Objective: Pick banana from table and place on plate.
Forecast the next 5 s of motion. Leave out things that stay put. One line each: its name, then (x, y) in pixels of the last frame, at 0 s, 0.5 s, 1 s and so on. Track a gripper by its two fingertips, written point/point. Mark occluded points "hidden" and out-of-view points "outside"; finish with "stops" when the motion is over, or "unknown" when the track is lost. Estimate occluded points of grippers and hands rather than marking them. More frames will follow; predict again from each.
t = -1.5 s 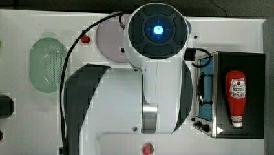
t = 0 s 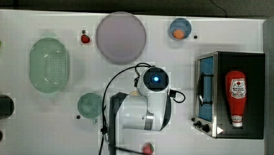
peeled yellow banana: (141, 95) (141, 95) (141, 95) (139, 95) (139, 95) (140, 94) hidden hidden hidden hidden (125, 50)
gripper: (150, 103)/(140, 87) (151, 101)/(140, 86) (153, 104)/(144, 89) (145, 99)/(139, 90) (144, 94)/(140, 88) (145, 96)/(141, 89) (146, 59)/(140, 50) (131, 33)/(124, 24) (127, 47)/(122, 42) (128, 49)/(119, 37) (125, 42)/(113, 27)

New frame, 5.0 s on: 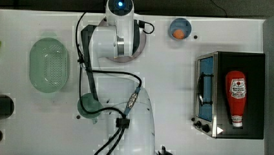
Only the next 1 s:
gripper: (126, 41)/(114, 27) (130, 53)/(115, 35) (153, 72)/(136, 47)

